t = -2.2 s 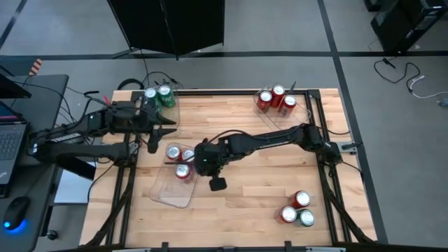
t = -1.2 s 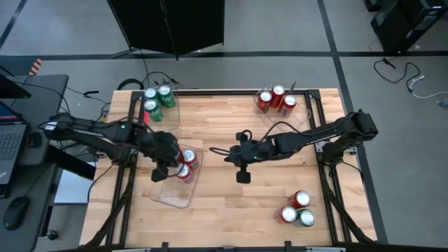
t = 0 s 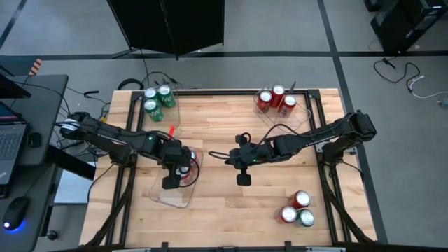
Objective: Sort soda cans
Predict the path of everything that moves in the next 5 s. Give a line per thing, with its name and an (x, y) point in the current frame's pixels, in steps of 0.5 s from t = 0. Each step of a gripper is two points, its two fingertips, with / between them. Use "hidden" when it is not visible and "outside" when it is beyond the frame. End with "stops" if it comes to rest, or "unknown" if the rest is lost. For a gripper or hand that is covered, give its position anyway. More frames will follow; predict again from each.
clear plastic bin: (176, 175) (176, 175) (176, 175) (176, 175) (176, 175) (176, 175) (176, 175) (176, 175) (173, 174) (171, 174) (166, 171)
red soda can: (184, 173) (184, 173) (185, 173) (183, 172) (183, 172) (183, 172) (184, 172) (184, 172) (179, 171) (174, 170) hidden
robot's left gripper: (182, 163)/(181, 179) (181, 163)/(180, 177) (175, 161)/(174, 171) (175, 163)/(175, 171) (175, 165)/(175, 174) (180, 163)/(179, 177) (181, 163)/(179, 179) (182, 163)/(180, 179) (175, 162)/(173, 176) (168, 157)/(166, 171) (165, 155)/(163, 169)

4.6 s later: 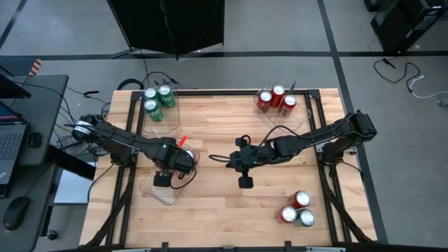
red soda can: (174, 169) hidden hidden hidden hidden (161, 160) stops
robot's left gripper: (168, 157)/(166, 171) (164, 154)/(162, 168) (159, 150)/(158, 168) (158, 146)/(158, 164) (181, 154)/(180, 167) (207, 169)/(207, 171) (213, 169)/(213, 169) stops
robot's right gripper: (227, 168)/(227, 168) (228, 168)/(228, 168) (228, 168)/(228, 168) (227, 168)/(227, 168) (229, 164)/(229, 164) (228, 165)/(228, 165) (247, 175)/(247, 175) (272, 199)/(272, 190) (282, 220)/(285, 205) (299, 203)/(306, 189) (299, 204)/(306, 190)

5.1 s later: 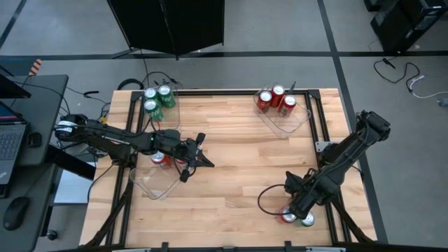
red soda can: hidden hidden hidden hidden (284, 106) (278, 108) (275, 109) stops
robot's right gripper: (299, 205)/(305, 190) (301, 205)/(307, 193) (299, 185)/(304, 173) (280, 143)/(287, 132) (277, 107)/(285, 100) (271, 108)/(280, 101) (268, 108)/(276, 101) (267, 109)/(275, 100) (271, 110)/(279, 99) (270, 145)/(273, 134) (280, 199)/(286, 185)

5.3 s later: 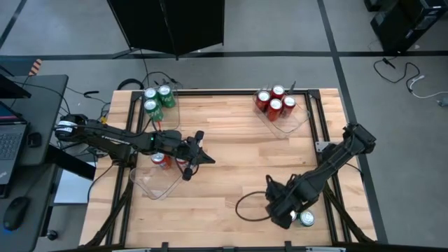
red soda can: (286, 215) hidden hidden (292, 216) (292, 216) hidden hidden (264, 184) (241, 171) (224, 155) (221, 148)
robot's left gripper: (215, 162)/(215, 162) (215, 162)/(215, 163) (215, 161)/(215, 162) (215, 161)/(215, 161) (215, 162)/(214, 162) (214, 162)/(214, 162) (212, 161)/(212, 162) (198, 155)/(198, 156) (194, 153)/(194, 153) (190, 151)/(190, 151) (188, 150)/(188, 151)
robot's right gripper: (282, 214)/(290, 196) (286, 220)/(292, 201) (285, 220)/(289, 207) (281, 208)/(282, 206) (289, 219)/(295, 208) (290, 226)/(298, 210) (287, 220)/(292, 206) (262, 186)/(265, 173) (243, 173)/(246, 161) (230, 161)/(232, 147) (224, 150)/(226, 136)

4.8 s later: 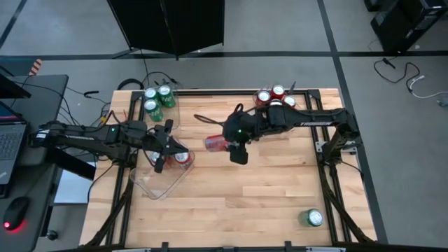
red soda can: (218, 143) (226, 155) (230, 166) (226, 166) stops
robot's right gripper: (227, 150)/(229, 136) (232, 163)/(233, 149) (238, 176)/(238, 163) (233, 176)/(234, 162) (231, 178)/(231, 161) (246, 183)/(245, 170) (275, 193)/(275, 192) (309, 219)/(312, 213) (313, 228)/(318, 216) (326, 225)/(327, 224) (323, 222)/(324, 221)

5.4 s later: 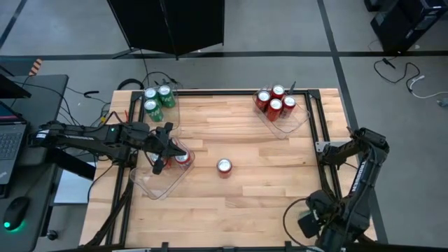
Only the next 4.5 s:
green soda can: hidden (302, 225) (293, 228) (287, 224) (275, 215) (259, 204) (257, 200) (256, 195) (257, 192) (267, 188)
robot's left gripper: (186, 154)/(186, 154) (186, 154)/(186, 155) (186, 154)/(186, 155) (186, 155)/(186, 155) (186, 155)/(186, 155) (186, 155)/(186, 155) (188, 164)/(188, 164) stops
robot's right gripper: (314, 221)/(327, 214) (310, 220)/(324, 210) (302, 223)/(314, 212) (294, 239)/(301, 232) (289, 213)/(291, 211) (260, 206)/(265, 202) (240, 205)/(242, 203) (253, 190)/(254, 188) (248, 188)/(255, 181) (253, 185)/(264, 173)

